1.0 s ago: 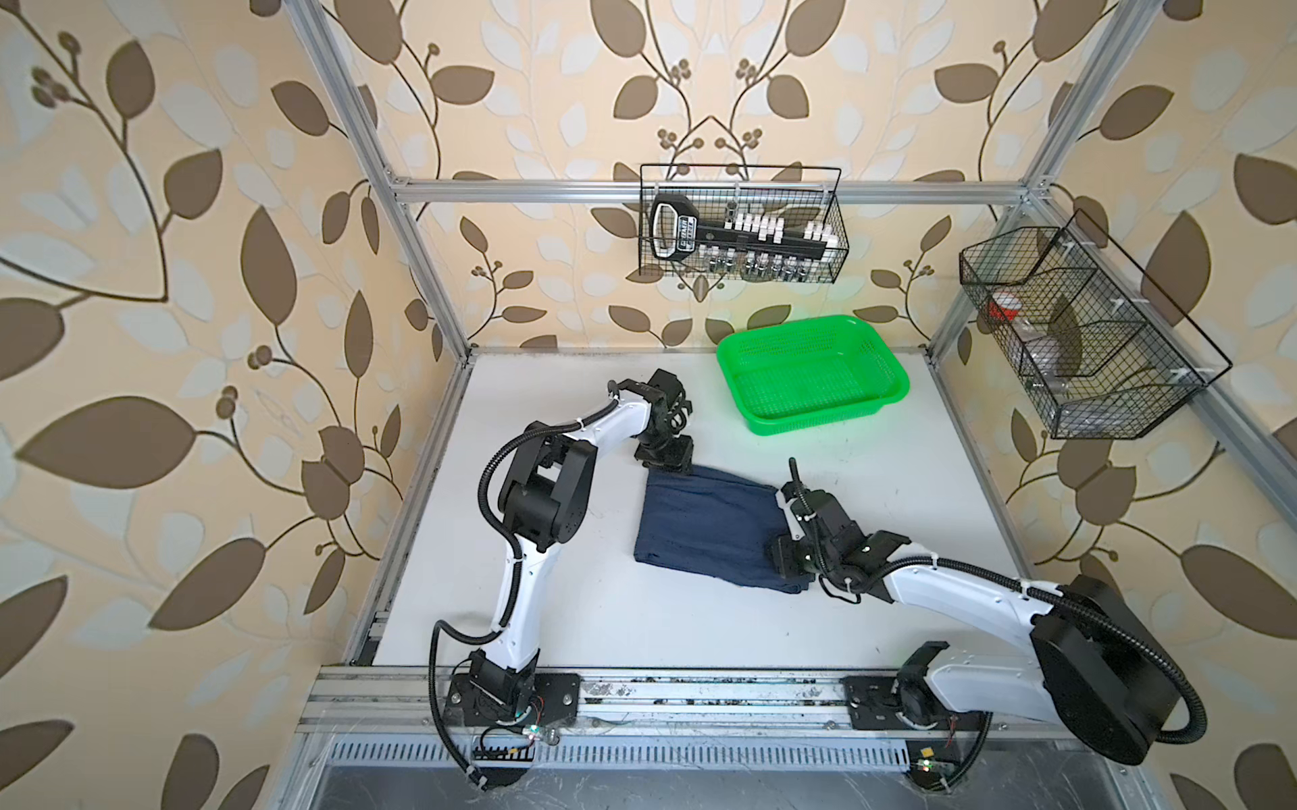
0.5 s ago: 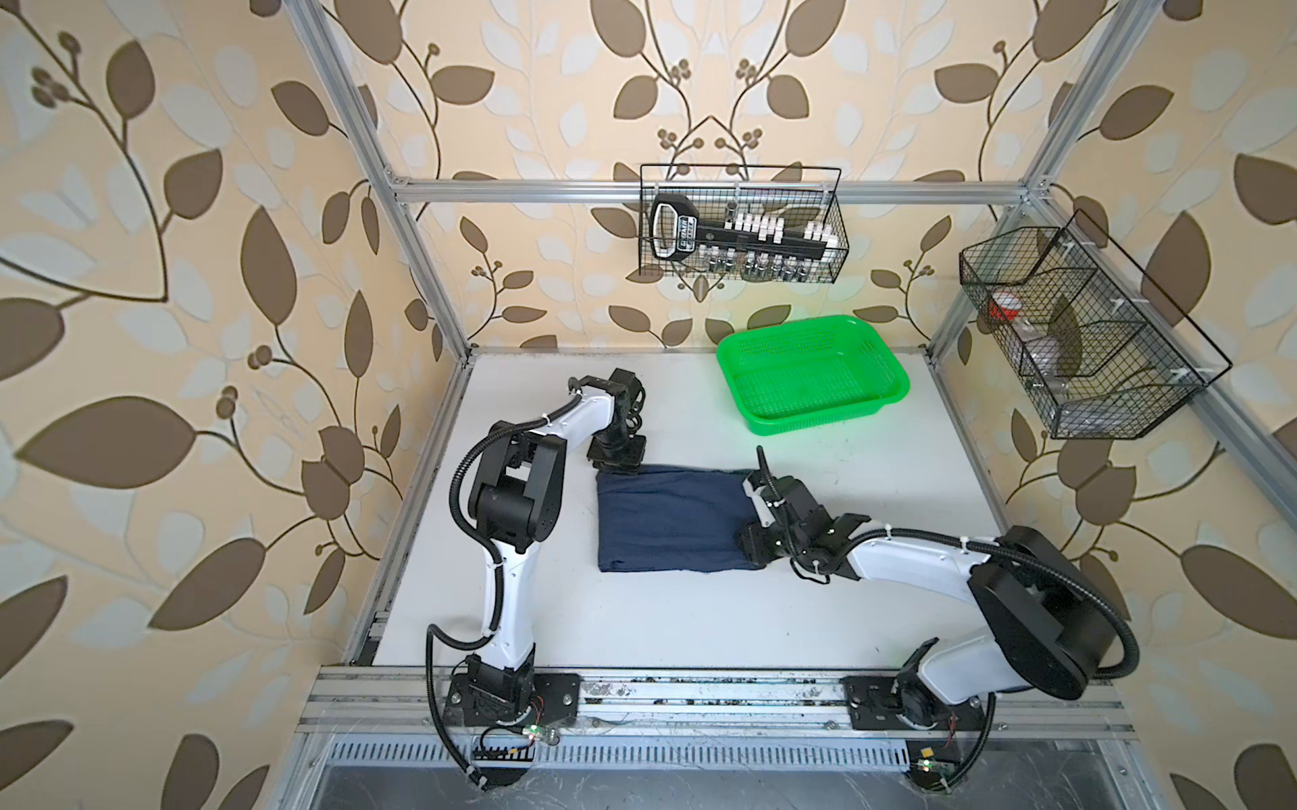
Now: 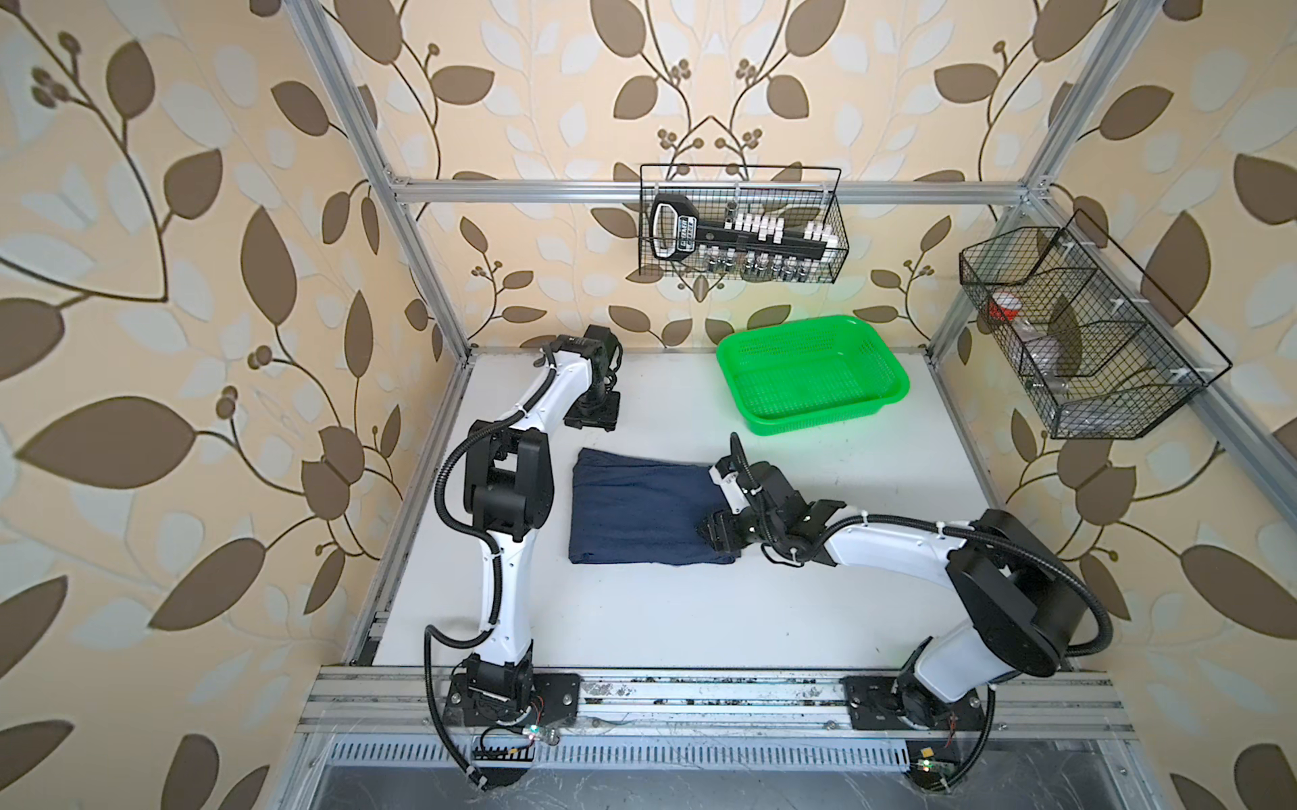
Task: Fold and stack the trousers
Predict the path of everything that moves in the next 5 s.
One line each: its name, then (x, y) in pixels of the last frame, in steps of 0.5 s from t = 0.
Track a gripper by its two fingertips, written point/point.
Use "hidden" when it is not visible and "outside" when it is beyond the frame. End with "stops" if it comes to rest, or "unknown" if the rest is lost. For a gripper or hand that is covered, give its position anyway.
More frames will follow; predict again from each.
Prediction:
folded navy trousers: (651, 510) (655, 512) (660, 509) (653, 465) (651, 424) (653, 414) (652, 412) (645, 407) (638, 397) stops
robot's left gripper: (584, 427)/(609, 429) (614, 498)/(646, 490) (617, 514)/(645, 506) (616, 464)/(643, 458) (608, 417)/(633, 412) (616, 404)/(640, 396) (646, 417)/(672, 411) (685, 450)/(708, 447) (683, 422)/(706, 419) (638, 428)/(682, 431) (526, 486)/(576, 487)
robot's right gripper: (698, 529)/(723, 519) (731, 507)/(763, 497) (772, 503)/(808, 497) (782, 502)/(818, 498) (782, 501)/(818, 498) (779, 500)/(815, 498) (791, 496)/(827, 494) (799, 498)/(836, 497) (800, 498)/(836, 496) (825, 471)/(869, 475) (863, 488)/(915, 497)

